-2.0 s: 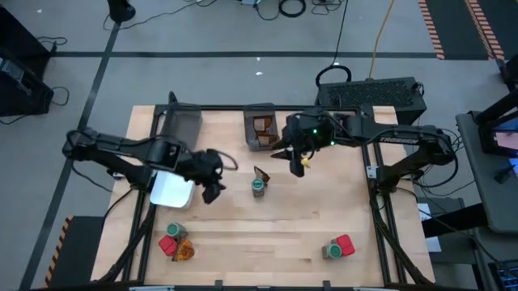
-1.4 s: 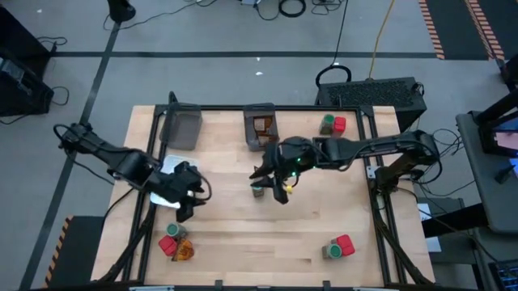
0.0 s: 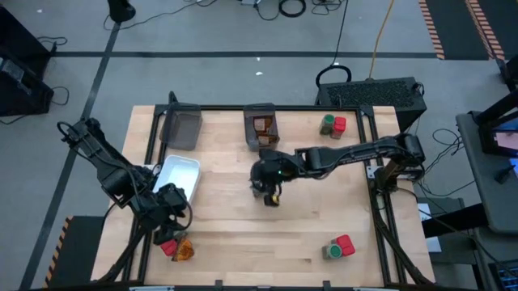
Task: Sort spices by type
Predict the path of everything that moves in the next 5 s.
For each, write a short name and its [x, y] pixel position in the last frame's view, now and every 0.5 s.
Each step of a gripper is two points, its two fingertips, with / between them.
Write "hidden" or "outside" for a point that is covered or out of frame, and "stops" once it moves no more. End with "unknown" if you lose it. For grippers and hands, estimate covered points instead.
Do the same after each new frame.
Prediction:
robot's left gripper: [185, 217]/[185, 229] [190, 210]/[191, 222] [190, 207]/[191, 219] [192, 204]/[193, 216] [195, 201]/[196, 213] [196, 199]/[197, 211] [198, 196]/[199, 208] [198, 196]/[199, 208] [198, 197]/[200, 208] [199, 195]/[200, 207] [201, 191]/[203, 202]
robot's right gripper: [250, 186]/[249, 181] [259, 169]/[261, 165] [258, 167]/[260, 161] [256, 166]/[261, 157] [256, 163]/[261, 155] [258, 162]/[264, 154] [258, 165]/[264, 158] [255, 174]/[260, 166] [253, 176]/[259, 169] [259, 174]/[262, 171] [264, 169]/[264, 169]

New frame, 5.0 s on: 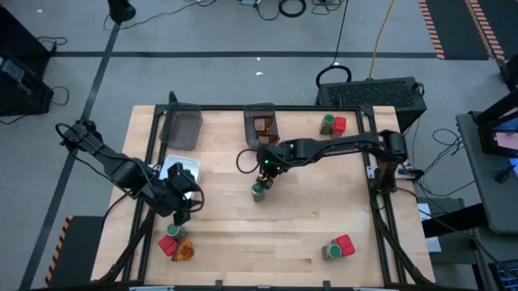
brown spice packet: [263, 175] [269, 153] [274, 131] [272, 95] [268, 98] [267, 108] [264, 118] [263, 122] [263, 125] stops
robot's left gripper: [201, 191]/[203, 202] [211, 185]/[213, 197] [228, 164]/[229, 176] [235, 137]/[238, 147] [235, 121]/[239, 130] [227, 119]/[229, 129] [225, 126]/[227, 134] [227, 129]/[229, 137] stops
robot's right gripper: [264, 169]/[264, 169] [273, 149]/[273, 149] [279, 128]/[279, 128] [277, 90]/[277, 90] [270, 95]/[270, 95] [266, 105]/[266, 105] [264, 112]/[264, 112] [264, 121]/[264, 121] stops

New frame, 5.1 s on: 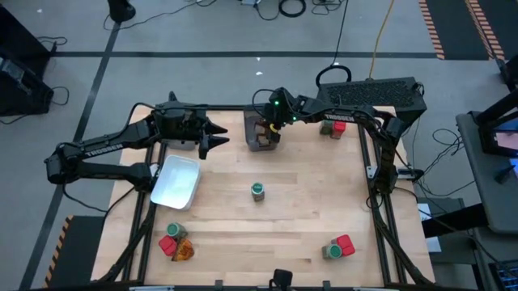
robot's left gripper: [228, 131]/[229, 139] [228, 131]/[229, 139] [228, 131]/[229, 139] [228, 131]/[229, 139] [227, 132]/[229, 140] [221, 168]/[221, 174] [196, 210]/[200, 212] [178, 234]/[185, 236] [176, 243]/[184, 247] [175, 247]/[184, 252] [174, 248]/[183, 253]
robot's right gripper: [263, 124]/[263, 123] [263, 125]/[264, 122] [263, 125]/[264, 121] [262, 123]/[264, 118] [266, 114]/[268, 105] [267, 126]/[267, 116] [267, 134]/[265, 123] stops

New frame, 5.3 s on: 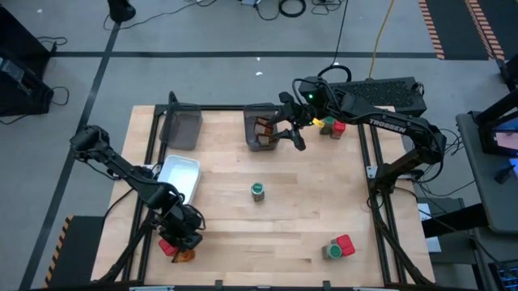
orange spice packet: [184, 253] [193, 238] [202, 224] [232, 166] [247, 112] [250, 85] [258, 84] [265, 85] [261, 89] [264, 92] [266, 103]
robot's left gripper: [175, 248]/[183, 253] [180, 251]/[180, 251] [199, 222]/[199, 222] [228, 164]/[228, 164] [243, 110]/[243, 110] [248, 85]/[248, 85] [260, 86]/[260, 86] [268, 83]/[268, 83] [263, 82]/[263, 82] [266, 88]/[266, 88] [268, 95]/[268, 95]
robot's right gripper: [269, 136]/[267, 126] [269, 136]/[267, 126] [269, 136]/[266, 125] [268, 135]/[266, 124] [267, 133]/[266, 125] [273, 138]/[274, 131] [283, 125]/[286, 117] [291, 121]/[294, 112] [293, 124]/[296, 114] [296, 127]/[298, 118] [296, 128]/[299, 118]

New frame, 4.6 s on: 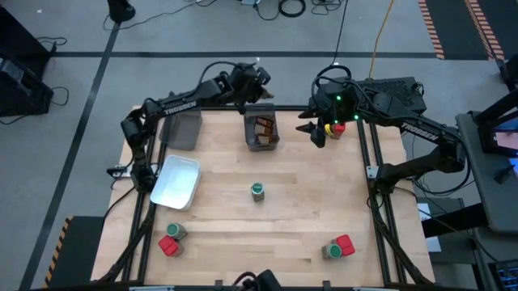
orange spice packet: [265, 93] [266, 105] [264, 111] stops
robot's left gripper: [266, 91]/[266, 91] [268, 97]/[268, 97] [263, 109]/[263, 108] [263, 110]/[263, 110] [262, 113]/[265, 109] [263, 107]/[267, 104] [255, 101]/[258, 105] [222, 154]/[223, 159] [205, 173]/[204, 179] [221, 178]/[220, 184] [240, 182]/[240, 188]
robot's right gripper: [296, 128]/[298, 118] [296, 128]/[299, 119] [296, 128]/[299, 119] [296, 128]/[299, 119] [296, 128]/[299, 119] [296, 128]/[299, 119] [294, 126]/[297, 117] [285, 133]/[286, 123] [266, 154]/[266, 145] [273, 180]/[275, 172] [302, 180]/[305, 171]

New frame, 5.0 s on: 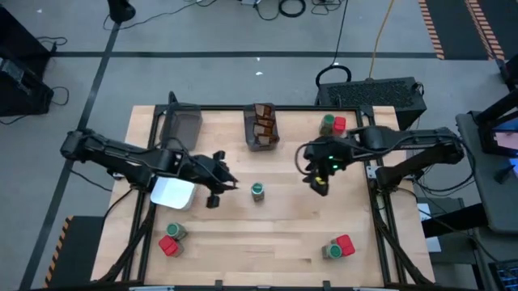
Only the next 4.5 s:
green-lidded spice jar: [257, 192] [257, 192] [257, 192] [257, 192] [257, 192] [257, 192] [258, 192] [258, 192] [253, 182] [232, 151]
robot's left gripper: [240, 182]/[240, 188] [263, 178]/[264, 190] [264, 174]/[267, 192] [263, 174]/[266, 191] [258, 177]/[261, 194] [259, 180]/[261, 197] [261, 181]/[264, 197] [261, 183]/[263, 195] [260, 178]/[262, 190] [231, 142]/[236, 152]
robot's right gripper: [302, 180]/[305, 171] [328, 167]/[329, 156] [330, 163]/[332, 152] [329, 162]/[331, 152] [326, 160]/[328, 149] [297, 169]/[299, 158] [294, 175]/[295, 174] [289, 182]/[289, 182] stops

